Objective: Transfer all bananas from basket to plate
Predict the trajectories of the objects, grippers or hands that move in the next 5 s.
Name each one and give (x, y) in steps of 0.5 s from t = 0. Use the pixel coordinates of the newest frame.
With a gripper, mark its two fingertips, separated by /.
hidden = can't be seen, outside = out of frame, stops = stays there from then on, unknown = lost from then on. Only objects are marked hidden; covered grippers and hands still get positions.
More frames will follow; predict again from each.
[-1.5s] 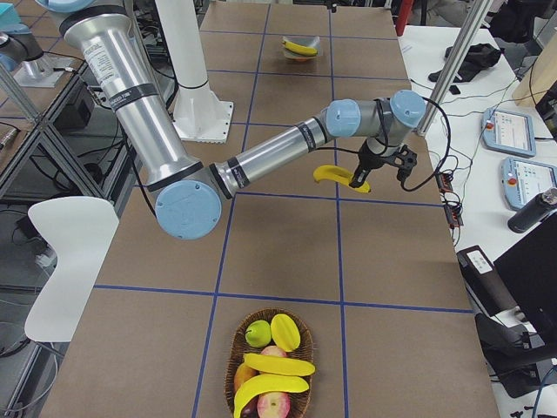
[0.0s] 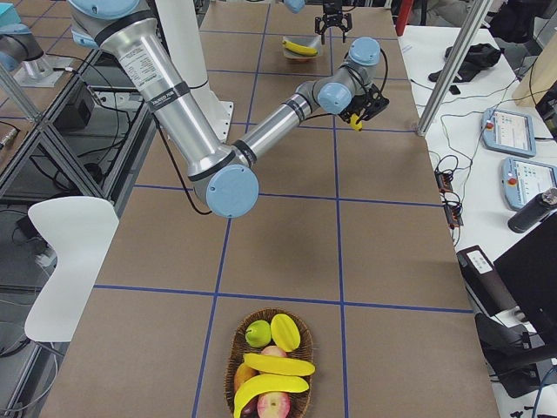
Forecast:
curved yellow banana: (352, 118) (349, 106) (346, 94) (344, 86) (343, 82) (342, 77) (341, 75) (341, 73) (331, 65) (315, 55) (306, 40)
robot's left gripper: (322, 44)/(341, 43) (320, 54)/(341, 51) (318, 62)/(340, 57) (322, 67)/(343, 62) (325, 68)/(346, 61) (326, 68)/(347, 61) (327, 68)/(346, 62) (333, 67)/(343, 63) (332, 65)/(341, 61) (315, 53)/(323, 51) (301, 39)/(307, 38)
robot's right gripper: (355, 115)/(347, 121) (352, 100)/(343, 105) (351, 89)/(342, 94) (350, 83)/(341, 88) (348, 78)/(339, 83) (347, 75)/(338, 79) (348, 73)/(338, 77) (347, 70)/(337, 75) (353, 67)/(331, 78) (354, 82)/(332, 95) (353, 103)/(335, 120)

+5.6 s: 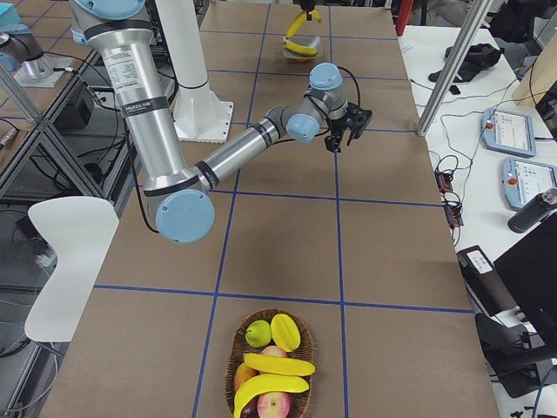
curved yellow banana: (300, 21) (302, 18) (304, 16) (303, 24) (302, 30) (305, 34) (309, 39) (313, 44) stops
robot's left gripper: (304, 19)/(307, 20) (309, 14)/(310, 16) (307, 15)/(307, 19) (304, 24)/(303, 28) (309, 29)/(307, 33) (310, 32)/(308, 36) (310, 30)/(307, 39) (311, 28)/(307, 38) (315, 23)/(312, 32) (322, 19)/(323, 28) (323, 19)/(325, 26)
robot's right gripper: (352, 131)/(339, 151) (350, 142)/(338, 163) (349, 145)/(336, 166) (349, 146)/(336, 167) (349, 146)/(337, 167) (349, 147)/(337, 167) (349, 146)/(337, 167) (349, 145)/(337, 165) (350, 152)/(338, 174) (343, 180)/(335, 202) (336, 220)/(332, 245)

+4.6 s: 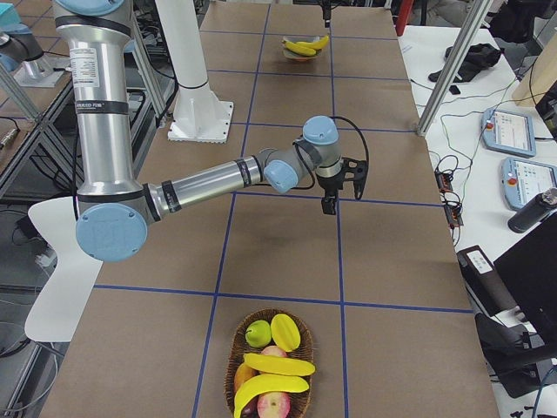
straight yellow banana: (279, 365) (279, 365) (279, 365) (279, 365) (279, 365) (279, 365) (279, 365) (279, 365) (282, 362) (290, 354) (298, 347)
robot's right gripper: (340, 190)/(333, 213) (335, 233)/(331, 260) (316, 276)/(311, 306) (293, 302)/(287, 335) (279, 320)/(271, 353) (269, 326)/(259, 358) (262, 332)/(252, 364) (261, 339)/(252, 370) (260, 345)/(252, 370) (261, 349)/(256, 365) (276, 338)/(273, 352)

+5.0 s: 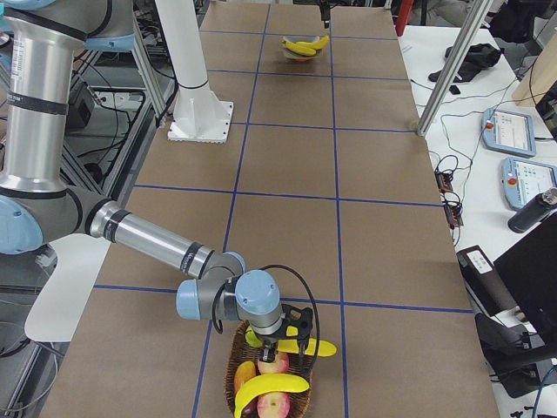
straight yellow banana: (298, 346) (327, 305) (356, 264) (358, 214) (354, 161) (343, 128) (327, 107) (311, 86) (312, 77) (315, 69) (316, 66)
robot's left gripper: (321, 20)/(324, 28) (321, 21)/(324, 28) (322, 22)/(325, 28) (324, 22)/(327, 29) (325, 29)/(331, 34) (325, 43)/(333, 42) (325, 48)/(333, 45) (315, 53)/(325, 47) (309, 58)/(320, 50) (308, 65)/(319, 58) (309, 69)/(320, 62)
robot's right gripper: (278, 335)/(275, 350) (306, 301)/(305, 314) (334, 261)/(334, 272) (346, 213)/(347, 223) (341, 157)/(341, 166) (321, 121)/(321, 129) (303, 98)/(304, 107) (293, 84)/(294, 92) (296, 74)/(296, 83) (298, 66)/(298, 75) (298, 61)/(298, 71)

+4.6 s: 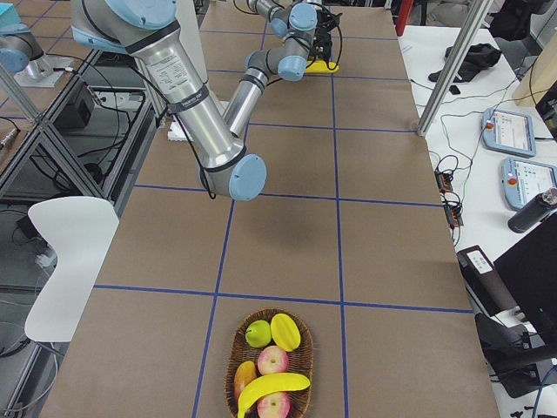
straight yellow banana: (316, 67) (316, 65) (316, 63) (316, 61) (312, 57) (309, 53) (307, 48) (309, 41) (309, 35) (306, 36) (302, 39)
robot's left gripper: (308, 66)/(319, 59) (310, 69)/(320, 63) (311, 70)/(321, 64) (313, 70)/(320, 65) (315, 70)/(319, 67) (314, 68)/(318, 65) (312, 54)/(315, 53) (309, 44)/(309, 44) (309, 38)/(308, 40) (303, 39)/(301, 43) (297, 39)/(295, 44)
robot's right gripper: (298, 64)/(298, 73) (298, 60)/(298, 70) (298, 58)/(297, 68) (297, 57)/(297, 67) (296, 54)/(296, 67) (299, 50)/(298, 73) (307, 62)/(304, 86) (318, 85)/(315, 109) (324, 100)/(320, 123) (326, 106)/(321, 129) (326, 109)/(322, 133)

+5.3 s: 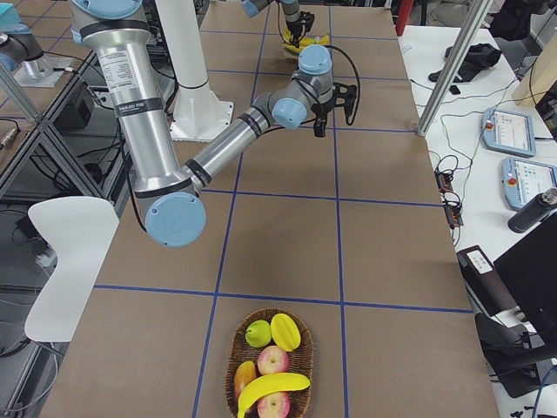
robot's left gripper: (297, 42)/(295, 47) (299, 46)/(297, 51) (300, 48)/(297, 53) (300, 46)/(296, 56) (302, 42)/(296, 55) (308, 37)/(302, 50) (309, 38)/(306, 49) (317, 18)/(312, 28) (318, 9)/(313, 18) stops
robot's right gripper: (327, 111)/(322, 134) (329, 117)/(324, 140) (330, 116)/(325, 140) (331, 115)/(326, 139) (331, 115)/(327, 138) (334, 118)/(329, 142) (331, 155)/(327, 180) (322, 200)/(319, 226) (311, 259)/(311, 289) (277, 314)/(283, 346) (254, 348)/(264, 381)

